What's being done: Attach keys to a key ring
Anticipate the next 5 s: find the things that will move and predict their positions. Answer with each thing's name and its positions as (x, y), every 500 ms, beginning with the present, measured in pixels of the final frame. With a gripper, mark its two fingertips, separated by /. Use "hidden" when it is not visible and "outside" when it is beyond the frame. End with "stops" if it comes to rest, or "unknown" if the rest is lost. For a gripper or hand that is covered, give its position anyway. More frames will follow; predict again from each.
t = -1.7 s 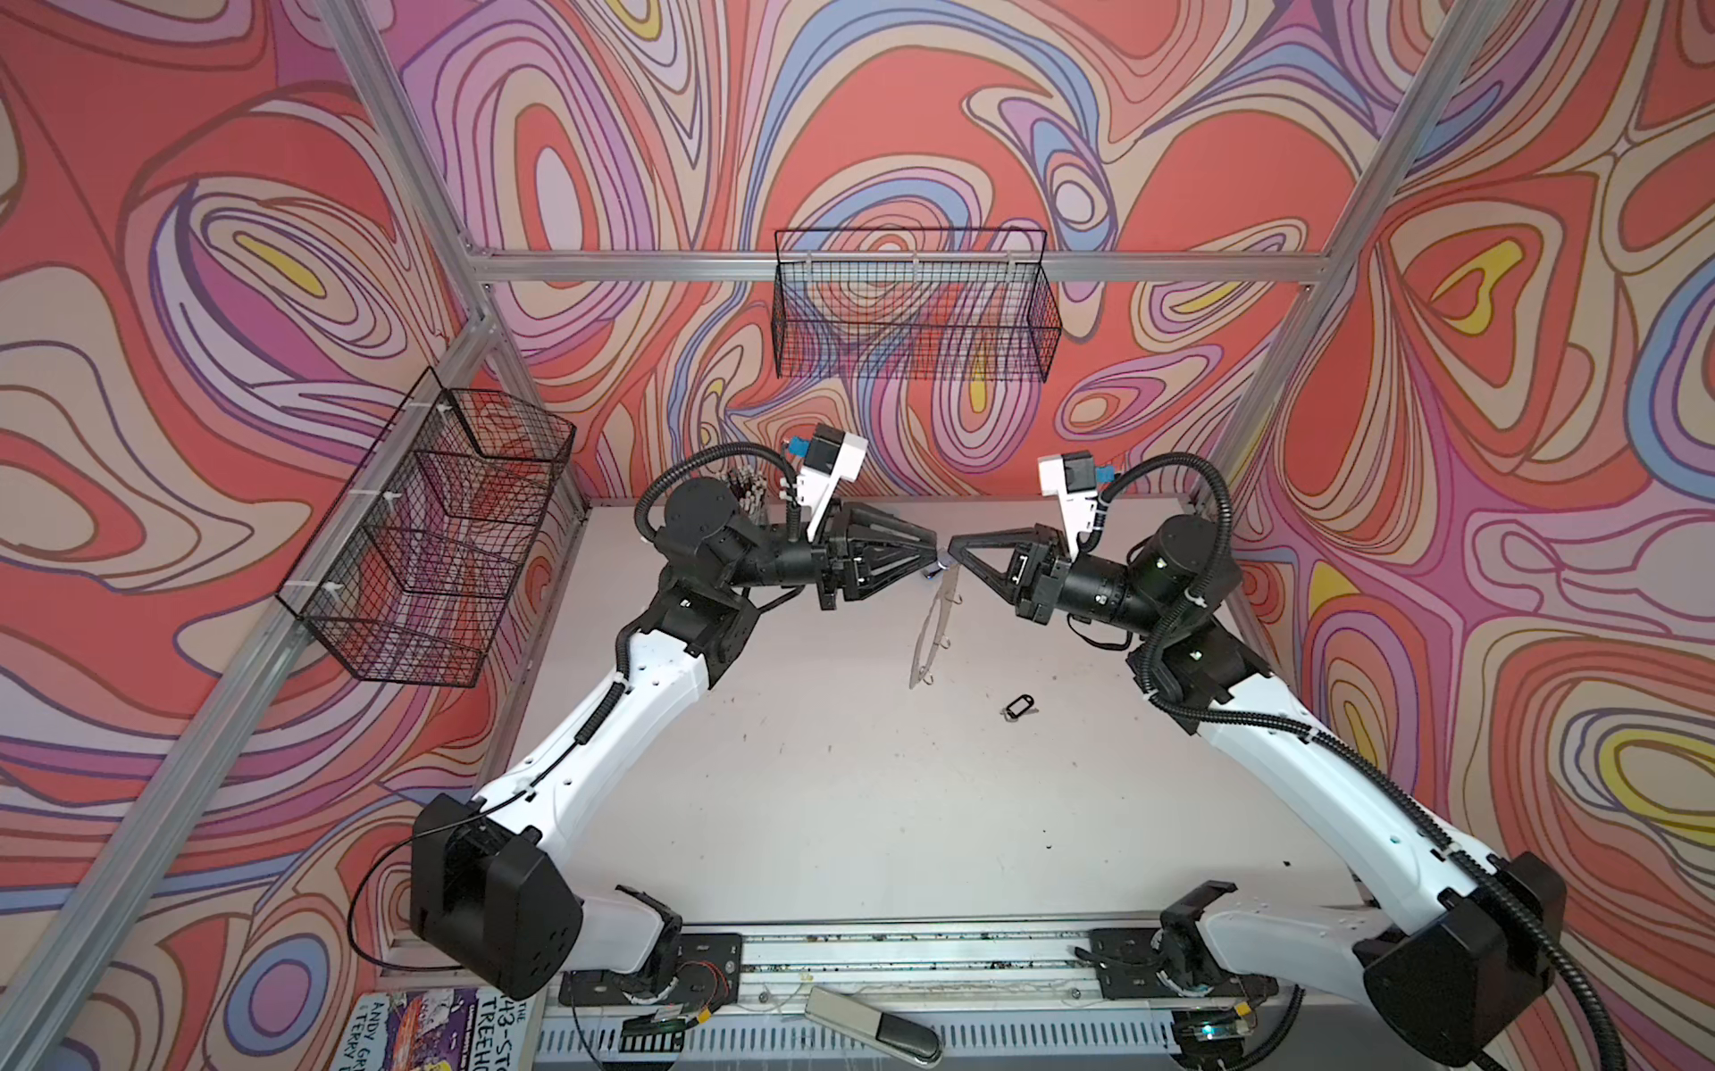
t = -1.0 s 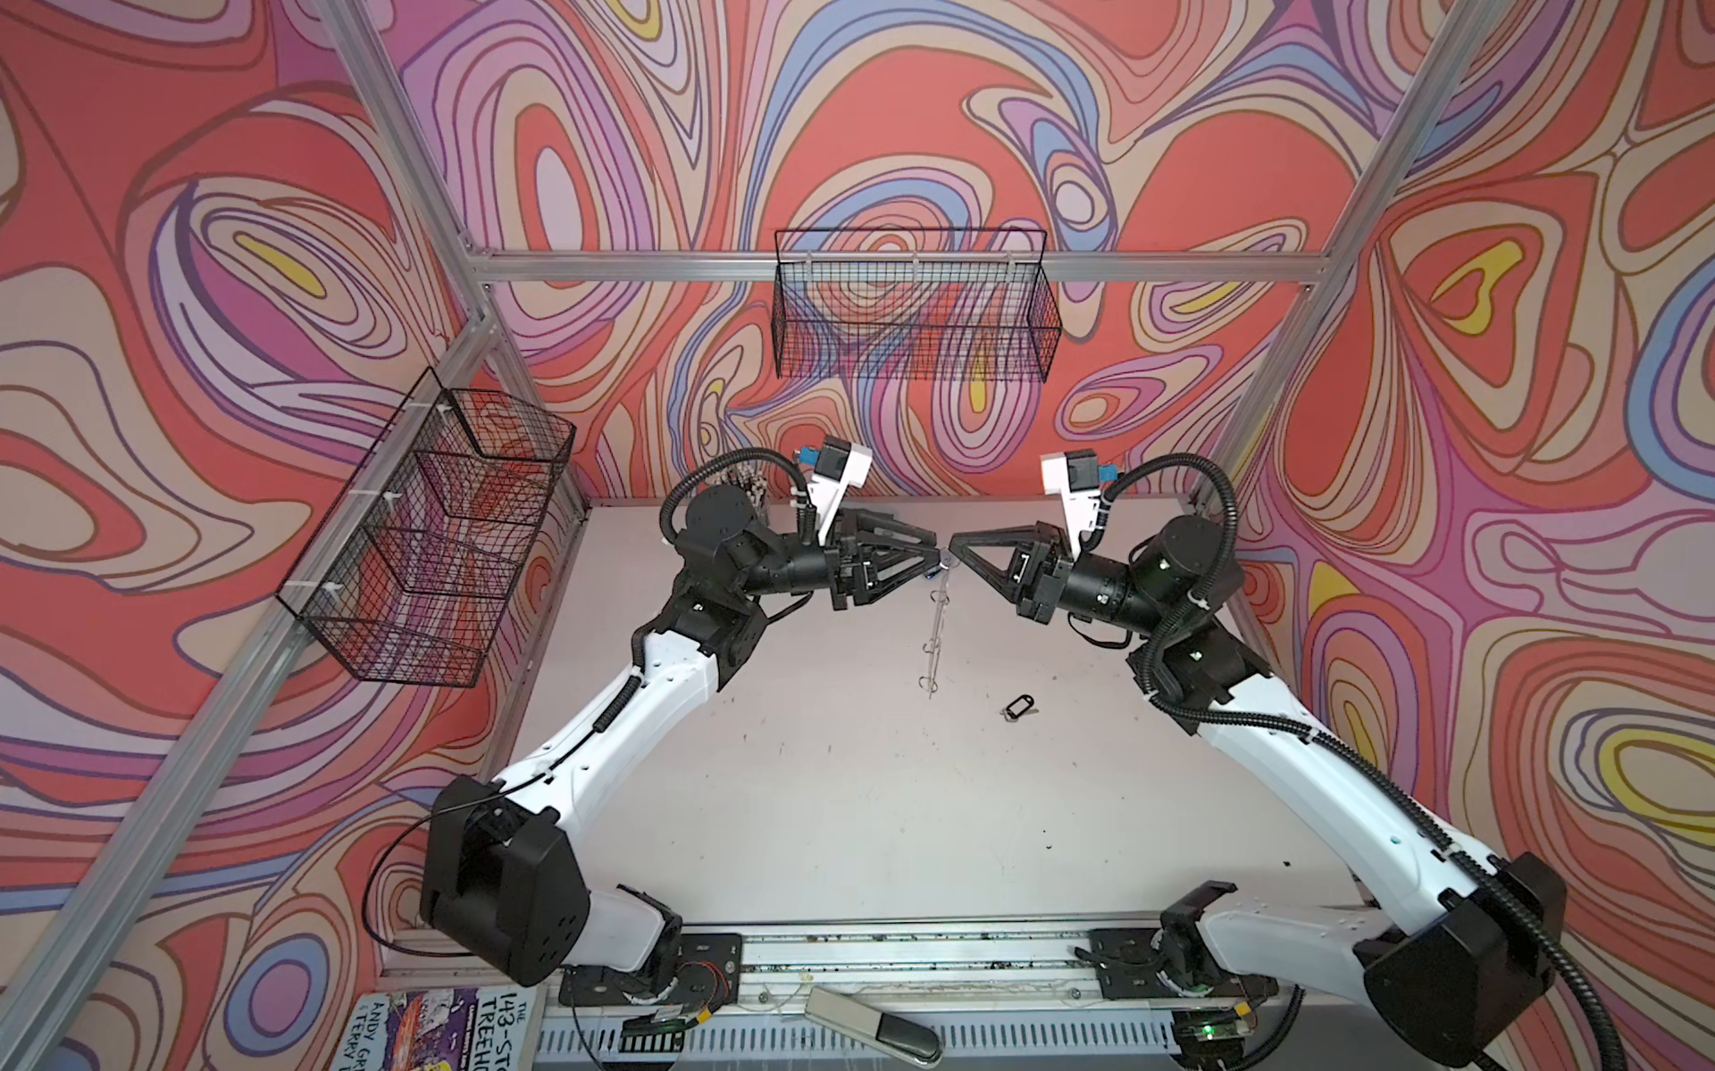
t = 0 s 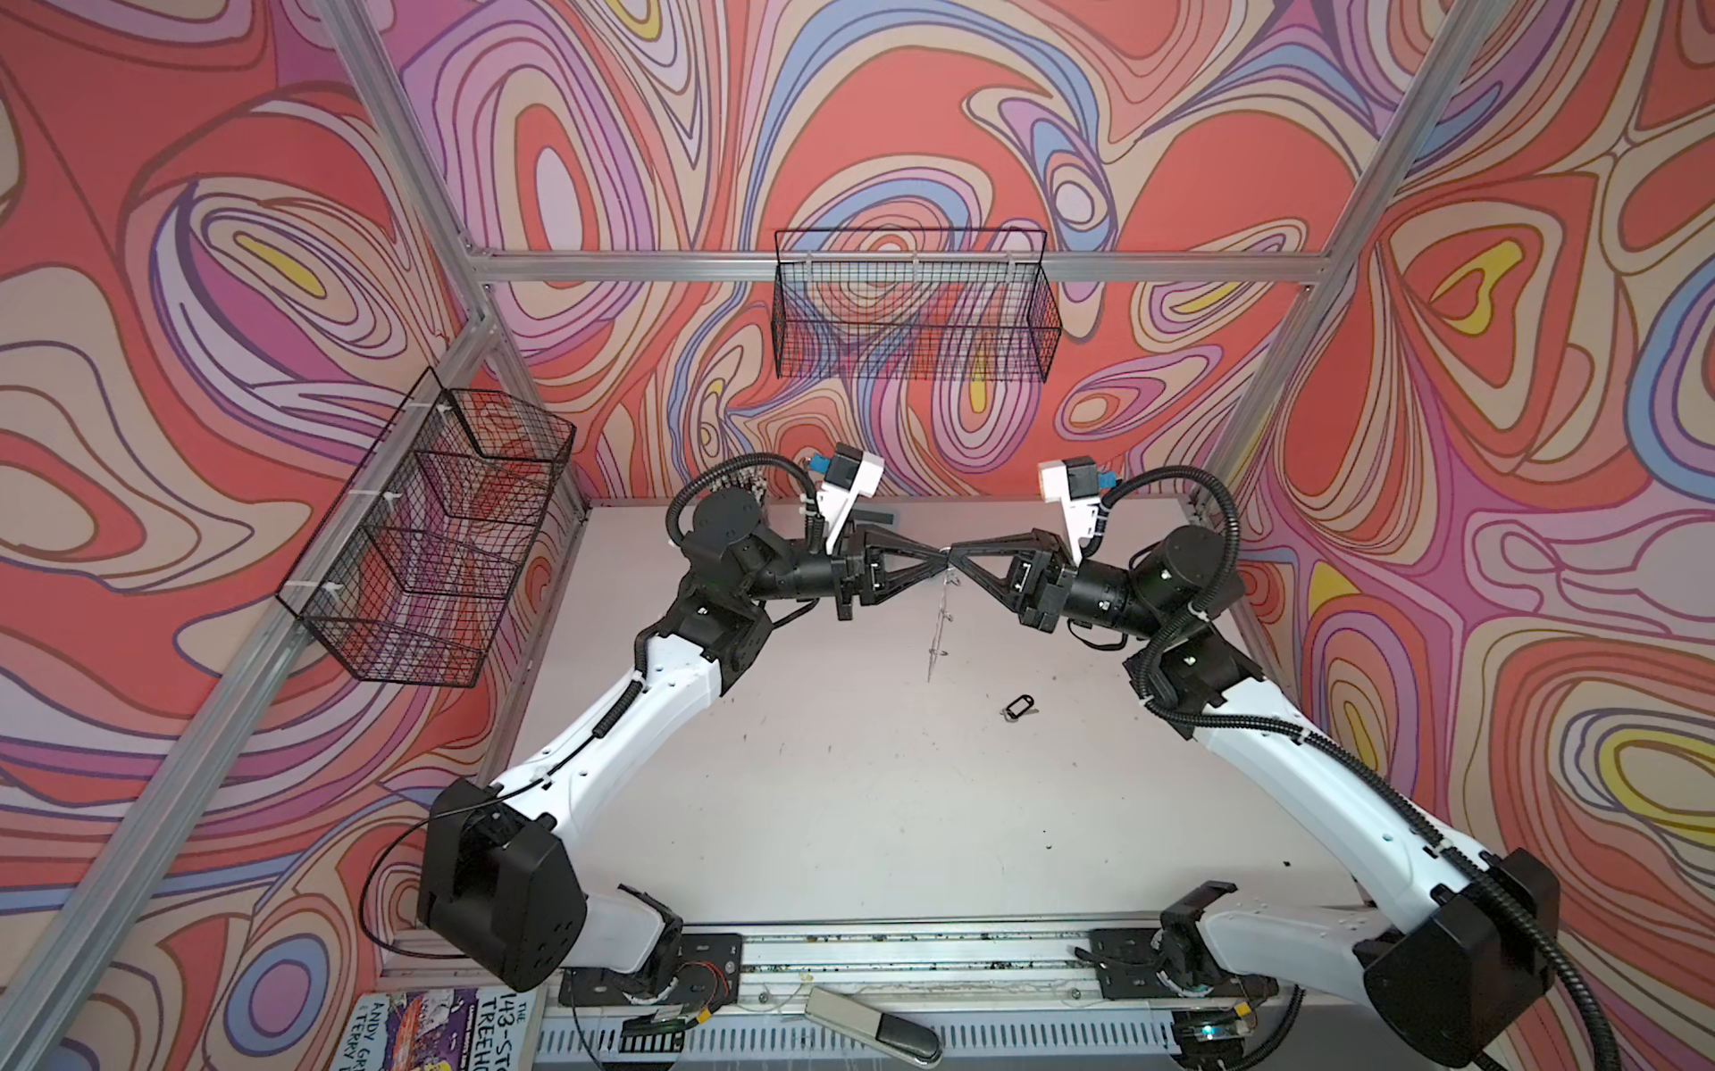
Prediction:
flat metal key ring plate: (941, 621) (941, 619) (941, 617) (935, 624) (931, 624) (937, 615) (945, 624) (949, 650) (944, 666) (937, 673) (913, 701)
robot's left gripper: (945, 561)/(945, 561) (946, 560)/(946, 562) (948, 557)/(949, 559) (943, 557)/(945, 560) (941, 553)/(945, 562) (944, 550)/(950, 565) (916, 524)/(923, 547) (915, 543)/(923, 562) (906, 563)/(915, 582) (911, 580)/(917, 598) (936, 596)/(940, 615)
robot's right gripper: (950, 553)/(950, 552) (954, 549)/(954, 548) (951, 545)/(952, 545) (947, 546)/(948, 545) (945, 543)/(946, 542) (951, 541)/(952, 541) (966, 560)/(966, 560) (968, 574)/(968, 574) (963, 603)/(963, 602) stops

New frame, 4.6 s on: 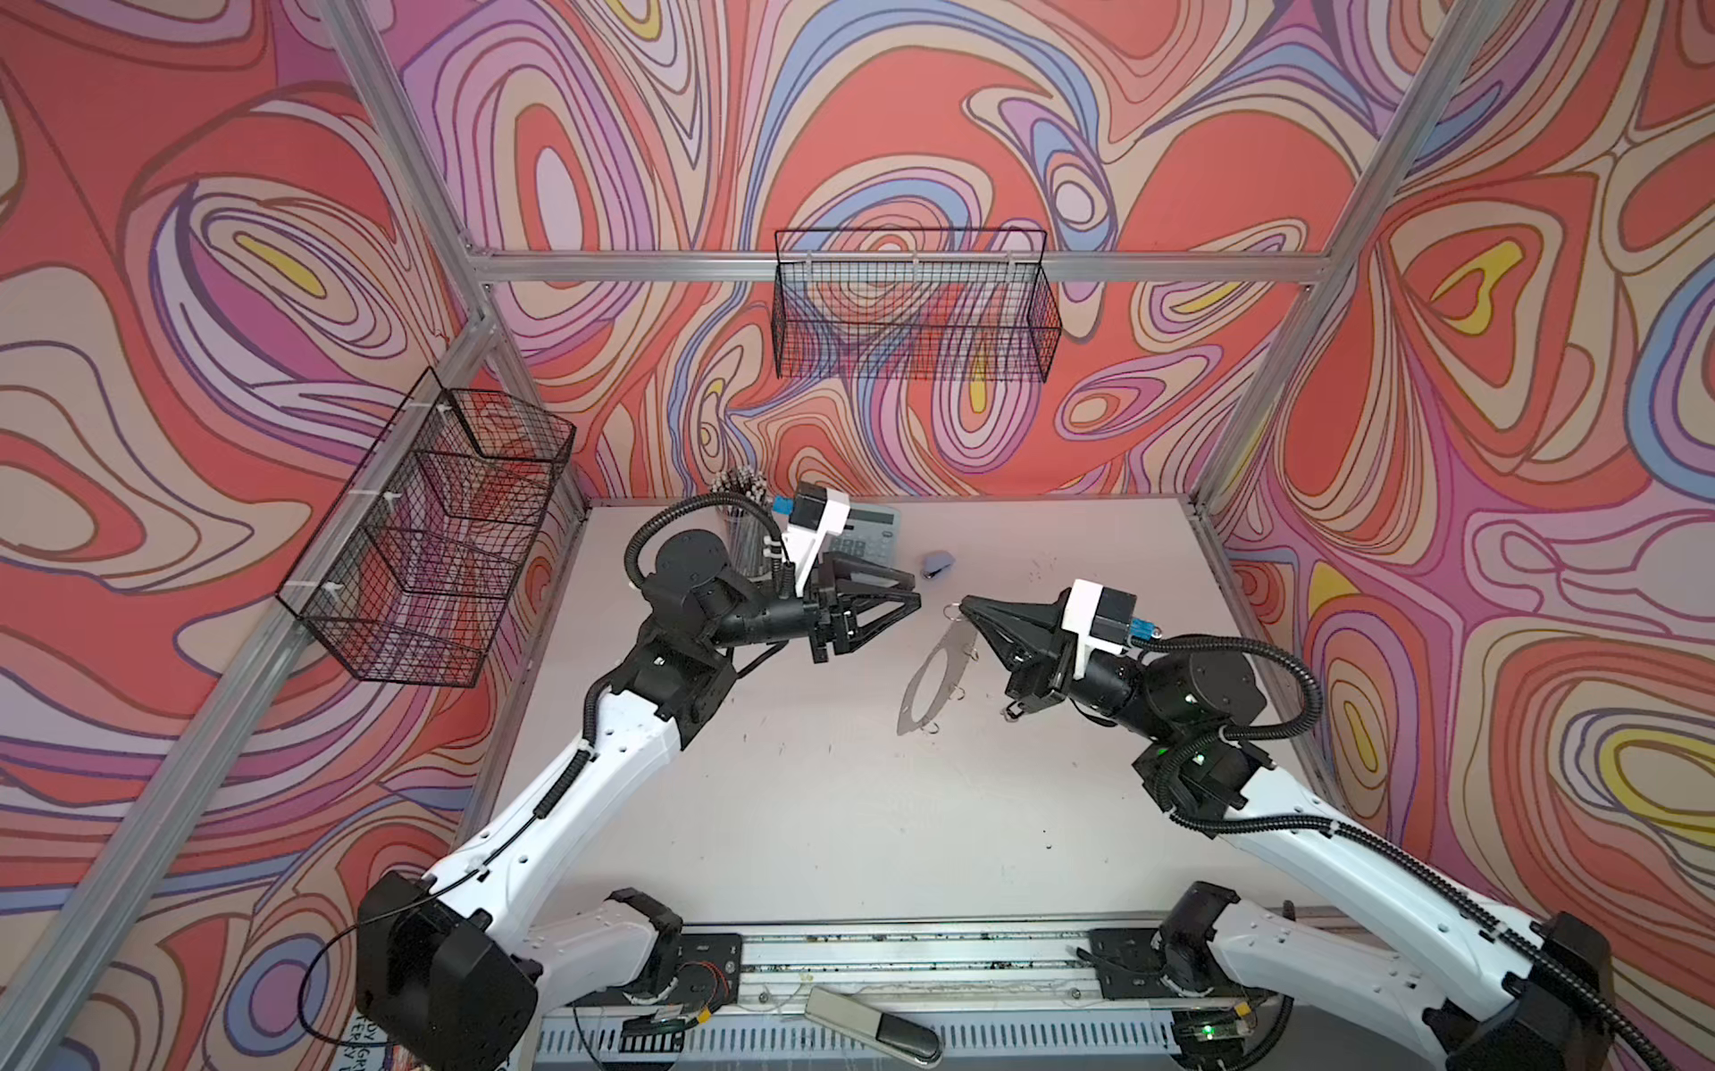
flat metal key ring plate: (935, 675) (907, 707) (880, 740) (857, 766) (857, 766) (857, 766) (857, 766) (857, 766) (857, 763) (898, 734) (917, 671)
robot's left gripper: (913, 583)/(918, 601) (944, 598)/(948, 619) (898, 579)/(924, 602) (759, 634)/(822, 635) (769, 711)/(812, 706) (781, 722)/(820, 718) (782, 717)/(821, 712) (784, 712)/(822, 708) (783, 710)/(821, 706) (802, 647)/(839, 645) (810, 577)/(842, 584)
robot's right gripper: (963, 603)/(963, 602) (960, 602)/(960, 601) (964, 592)/(981, 576) (970, 655)/(1028, 638) (949, 696)/(1002, 680) (934, 756)/(951, 749) (916, 792)/(927, 787) (910, 775)/(912, 774) (912, 772)/(912, 772) (894, 675)/(894, 675) (918, 571)/(918, 570)

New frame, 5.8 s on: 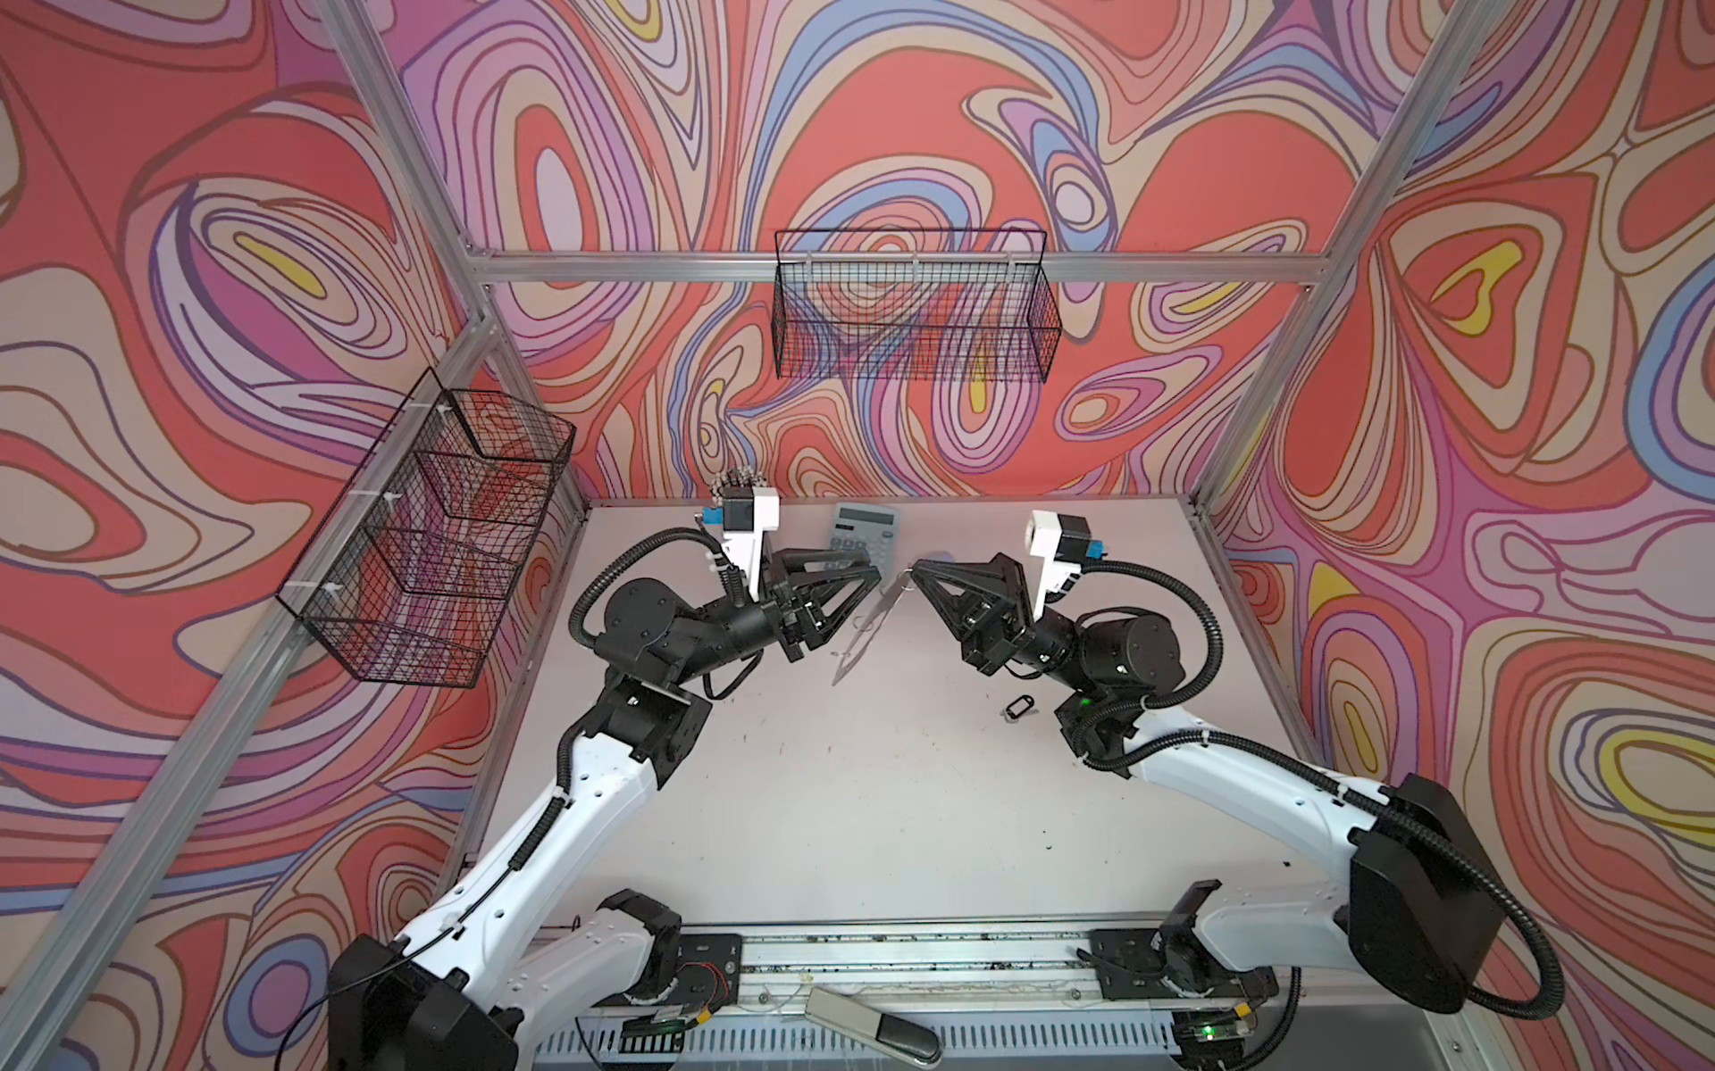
flat metal key ring plate: (871, 627) (915, 653) (922, 648) (900, 651) (892, 664) (910, 663) (906, 681) (889, 678) (894, 665) (924, 647) (940, 634)
robot's left gripper: (866, 556)/(876, 572) (895, 579)/(902, 595) (908, 582)/(909, 582) (901, 586)/(901, 586) (901, 593)/(901, 593) (894, 601)/(894, 602) (893, 616)/(893, 616) (893, 622)/(893, 622) (874, 605)/(887, 623) (889, 555)/(896, 568) (911, 561)/(917, 575)
robot's right gripper: (916, 568)/(916, 568) (915, 567)/(914, 567) (915, 569)/(915, 568) (950, 569)/(953, 561) (927, 590)/(931, 576) (911, 611)/(915, 592) (897, 613)/(897, 605) (897, 620)/(897, 620) (910, 612)/(910, 611) (930, 572)/(930, 571) (938, 563)/(937, 562)

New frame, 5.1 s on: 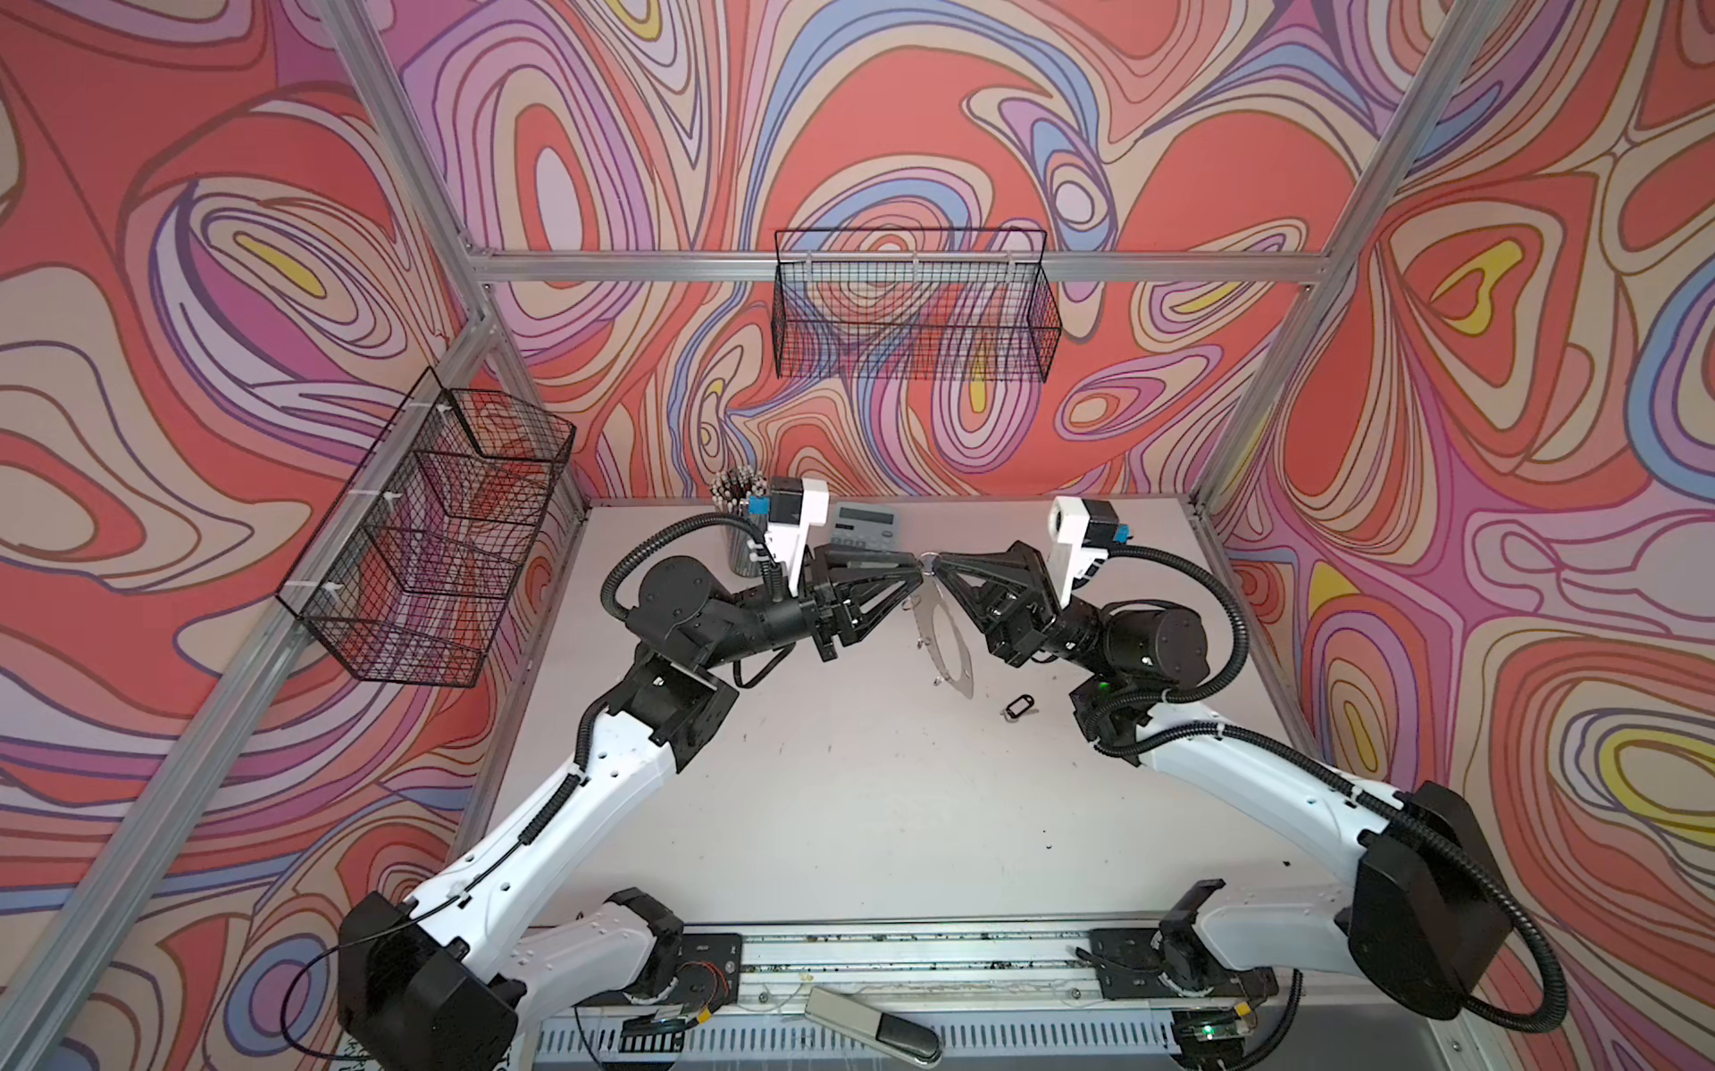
flat metal key ring plate: (943, 632) (933, 637) (923, 654) (914, 676) (905, 694) (900, 696) (907, 694) stops
robot's left gripper: (913, 561)/(919, 575) (924, 566)/(925, 567) (918, 577)/(918, 577) (898, 625)/(898, 625) (895, 634)/(895, 635) (897, 635)/(897, 635) (898, 634)/(898, 634) (899, 635)/(899, 636) (883, 594)/(889, 606) (896, 592)/(898, 605) (895, 609)/(897, 616)
robot's right gripper: (938, 563)/(937, 562) (937, 562)/(937, 562) (942, 582)/(945, 564) (918, 599)/(921, 584) (906, 631)/(906, 618) (906, 624)/(906, 620) (906, 632)/(906, 631) (906, 632)/(906, 632) (909, 624)/(909, 623) stops

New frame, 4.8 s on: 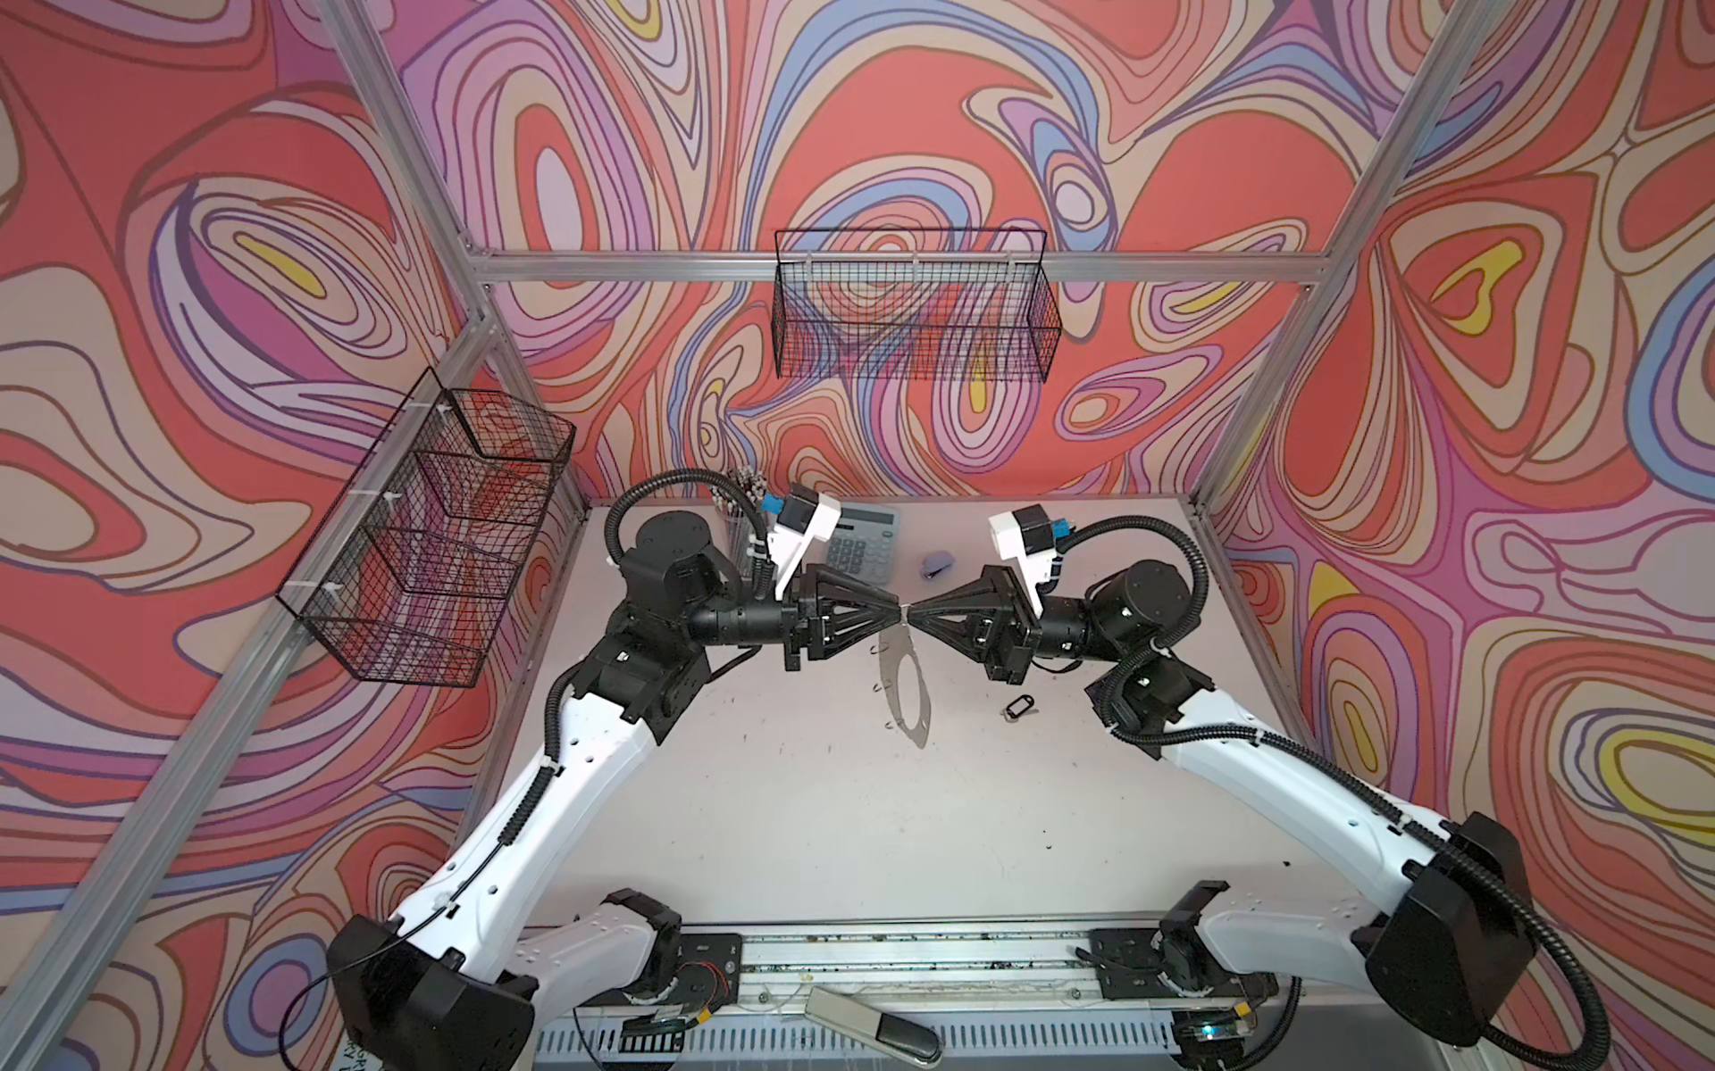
robot's right gripper: (910, 614)/(910, 613) (907, 612)/(907, 612) (908, 612)/(908, 611) (924, 604)/(926, 582) (967, 600)/(987, 591) (1010, 682)/(1024, 681) (997, 696)/(1010, 697) (1007, 704)/(1018, 705) (999, 708)/(1008, 710) (1006, 721)/(1015, 723) (998, 722)/(1002, 724)

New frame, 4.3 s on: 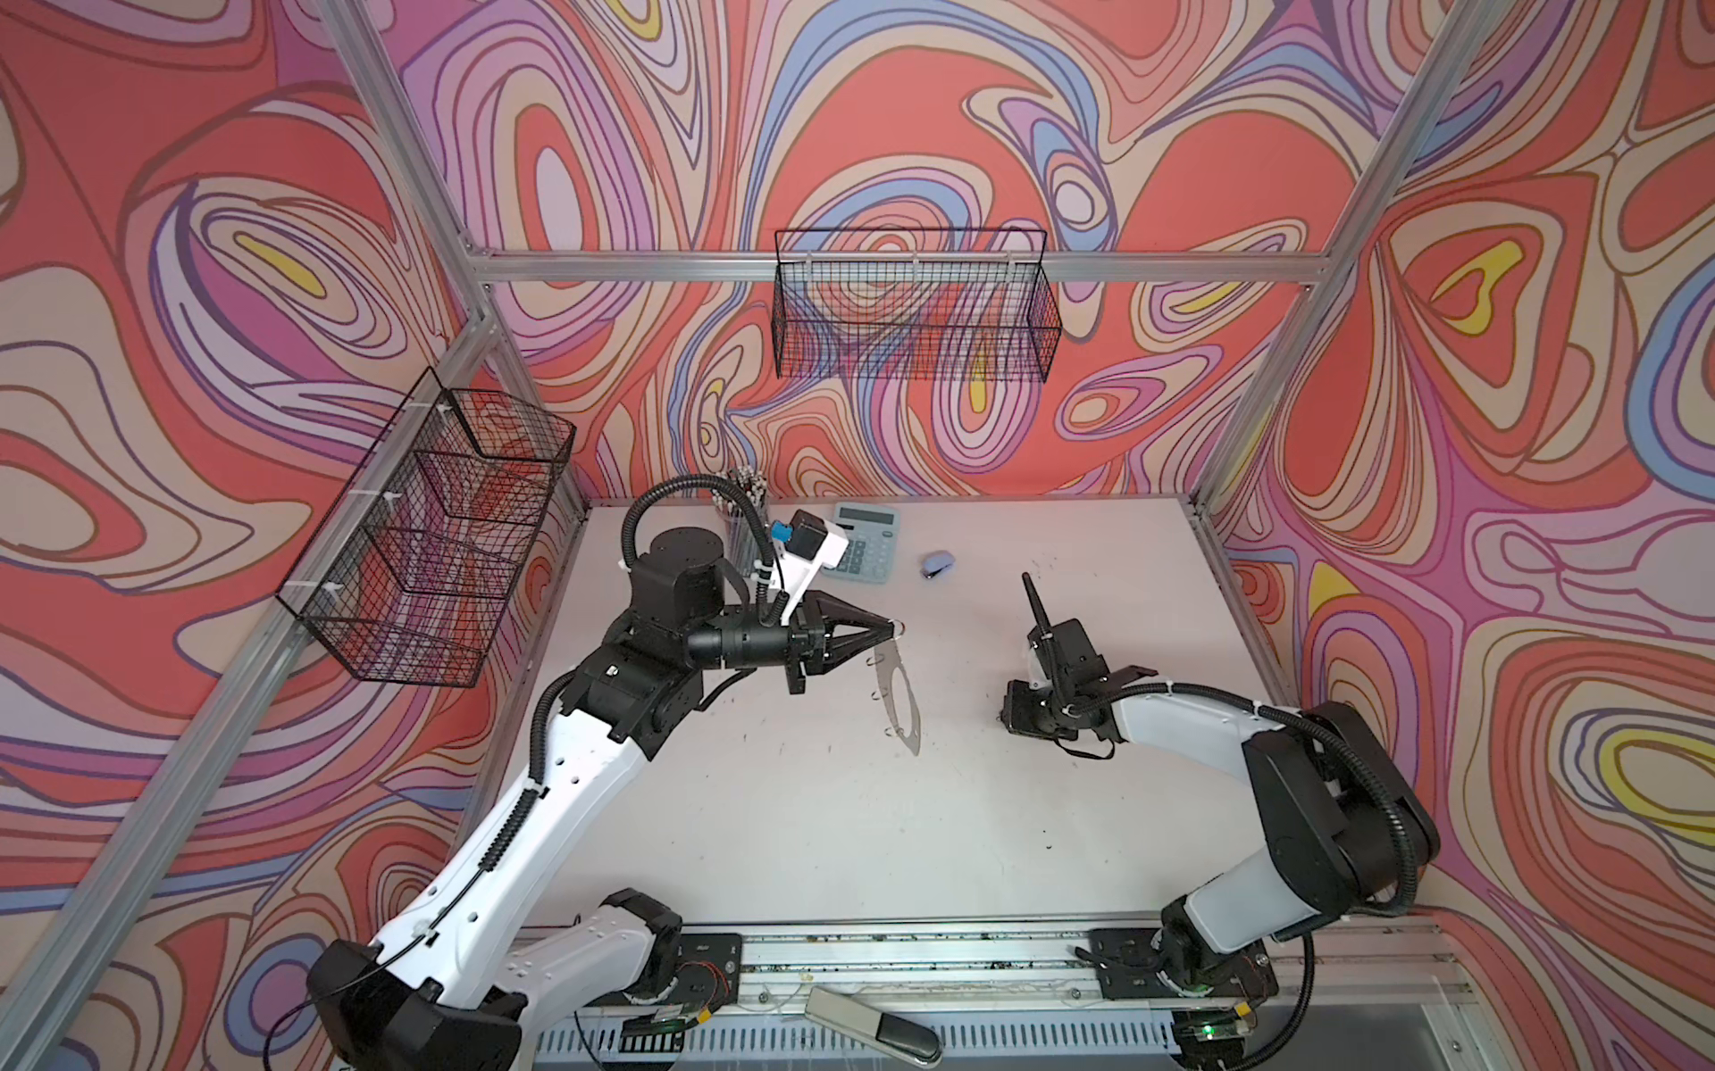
key with black tag: hidden hidden hidden (1002, 672) (995, 687) (998, 712) (996, 726) (986, 723) (984, 683) (982, 707) (978, 748)
robot's right gripper: (1003, 716)/(1011, 718) (999, 721)/(1006, 723) (1002, 716)/(1002, 717) (1011, 663)/(1012, 663) (1000, 676)/(1001, 676) (1005, 695)/(1006, 695) (1006, 724)/(1007, 724) (987, 705)/(988, 705) (996, 676)/(996, 676) (994, 728)/(995, 728) (997, 750)/(998, 750)

